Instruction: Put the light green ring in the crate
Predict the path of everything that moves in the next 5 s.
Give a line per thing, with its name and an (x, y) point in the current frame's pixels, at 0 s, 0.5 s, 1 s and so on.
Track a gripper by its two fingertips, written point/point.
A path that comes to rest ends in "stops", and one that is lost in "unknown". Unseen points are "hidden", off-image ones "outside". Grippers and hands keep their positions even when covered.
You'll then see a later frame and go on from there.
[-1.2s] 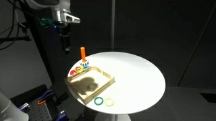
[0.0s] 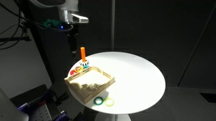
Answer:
gripper: (74, 57)/(72, 52) (83, 65)/(82, 58) (88, 70)/(87, 62) (88, 71)/(87, 63) (93, 78)/(93, 68) (102, 86)/(101, 76) (106, 94)/(105, 83) (107, 99)/(106, 87) (108, 99)/(106, 88) (110, 104)/(109, 92) (111, 105)/(110, 94)

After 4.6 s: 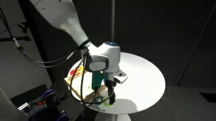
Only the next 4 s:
light green ring: (109, 102) (109, 102) (109, 102) (110, 102) (111, 102) (111, 94) (109, 85) (103, 80) (102, 81)
gripper: (111, 104)/(109, 93) (111, 105)/(110, 94) (110, 108)/(109, 97) (111, 108)/(110, 98) (112, 106)/(112, 98) (115, 100)/(114, 92) (111, 87)/(110, 81) (104, 83)/(103, 76) (100, 85)/(99, 76)

